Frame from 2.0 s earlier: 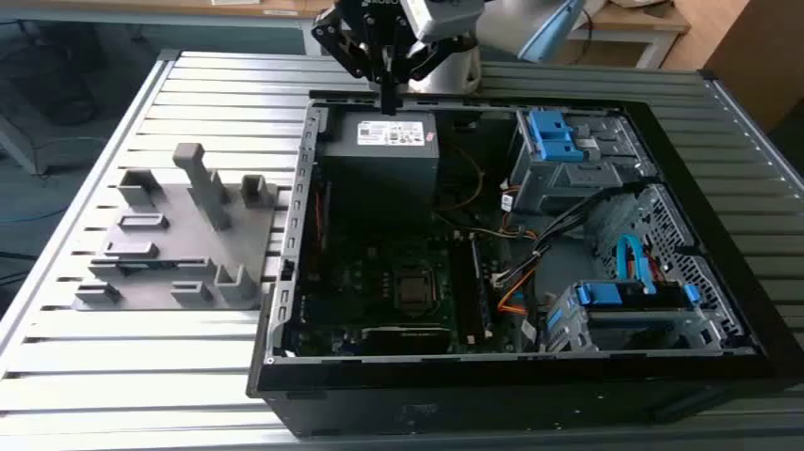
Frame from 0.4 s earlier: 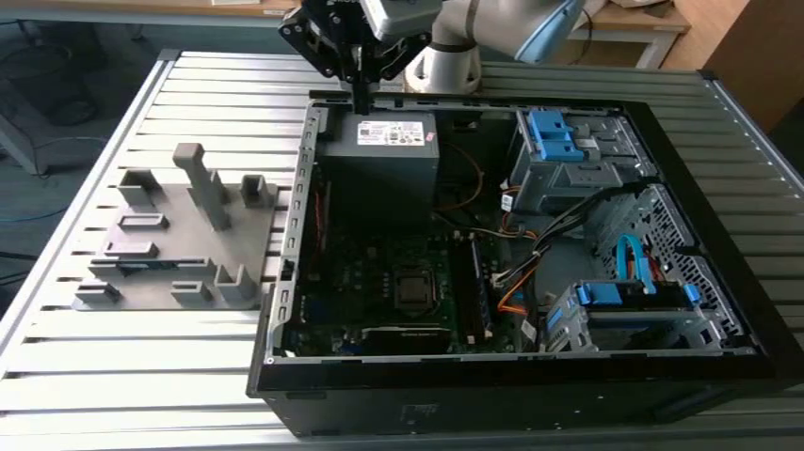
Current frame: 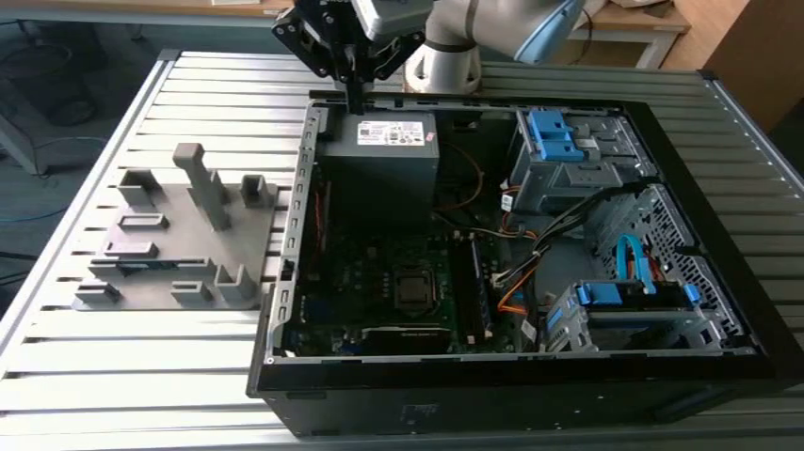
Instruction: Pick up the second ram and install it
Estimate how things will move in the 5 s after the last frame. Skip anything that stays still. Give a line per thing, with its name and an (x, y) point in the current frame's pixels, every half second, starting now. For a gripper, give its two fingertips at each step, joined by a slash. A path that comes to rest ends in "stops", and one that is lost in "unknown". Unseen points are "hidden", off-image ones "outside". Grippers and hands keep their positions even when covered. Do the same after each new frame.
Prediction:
gripper: (357, 108)/(357, 108) (351, 107)/(351, 107) (342, 107)/(342, 107) (329, 107)/(329, 107) (311, 107)/(311, 107) (296, 106)/(296, 106) (281, 106)/(281, 106) (267, 106)/(267, 106) (254, 106)/(254, 106) (240, 106)/(240, 106) (226, 105)/(226, 105)

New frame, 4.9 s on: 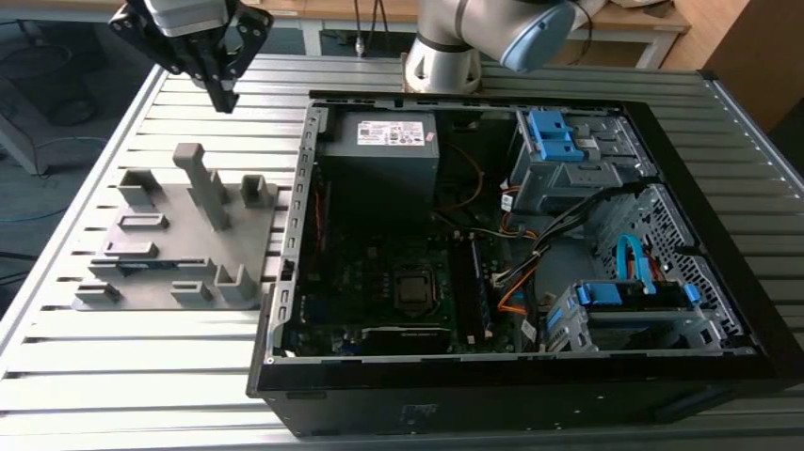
gripper: (229, 105)/(229, 105) (215, 105)/(215, 105) (199, 105)/(199, 105) (182, 105)/(182, 105) (166, 104)/(166, 104) (152, 104)/(152, 104) (137, 104)/(137, 104) (124, 104)/(124, 104) (112, 104)/(112, 104) (101, 104)/(101, 104) (93, 109)/(93, 109)

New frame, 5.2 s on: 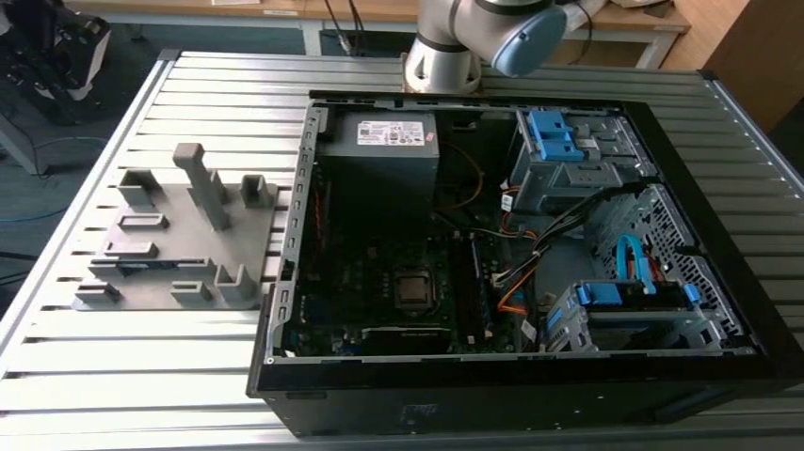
gripper: (89, 114)/(89, 114) (84, 124)/(84, 124) (87, 133)/(87, 133) (92, 140)/(92, 140) (96, 146)/(95, 146) (98, 151)/(98, 151) (101, 154)/(101, 154) (103, 158)/(103, 158) (105, 161)/(105, 161) (107, 164)/(107, 164) (110, 168)/(109, 168)

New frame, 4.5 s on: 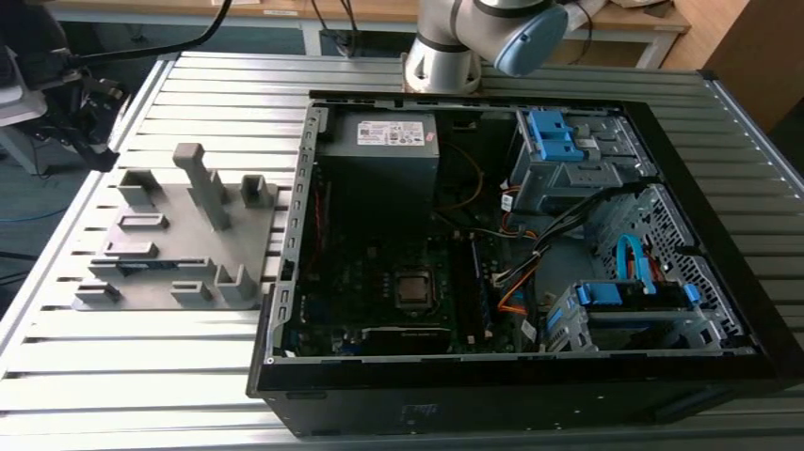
gripper: (107, 164)/(107, 164) (110, 168)/(109, 168) (112, 171)/(112, 171) (114, 174)/(114, 174) (116, 177)/(116, 177) (119, 181)/(118, 181) (121, 184)/(121, 184) (123, 187)/(123, 187) (125, 190)/(125, 190) (127, 193)/(127, 193) (129, 196)/(129, 196)

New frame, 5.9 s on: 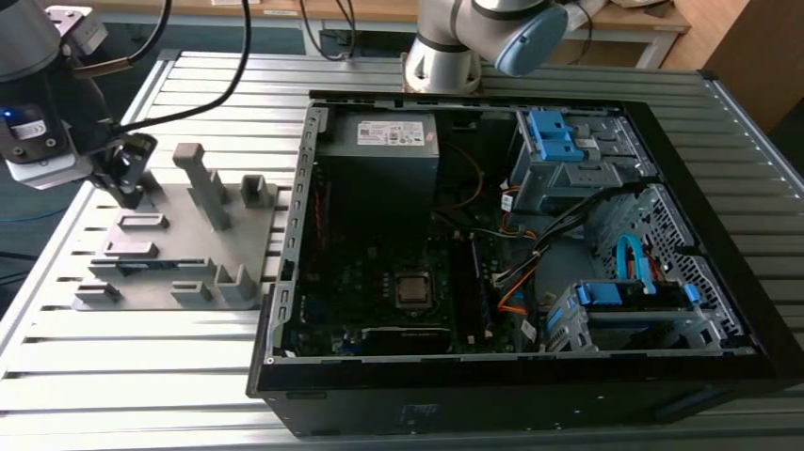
gripper: (132, 201)/(132, 201) (134, 203)/(134, 203) (136, 206)/(136, 206) (138, 209)/(138, 209) (140, 213)/(140, 213) (139, 218)/(139, 218) (137, 226)/(137, 226) (139, 230)/(139, 230) (142, 234)/(142, 234) (145, 240)/(144, 240) (146, 242)/(146, 242)

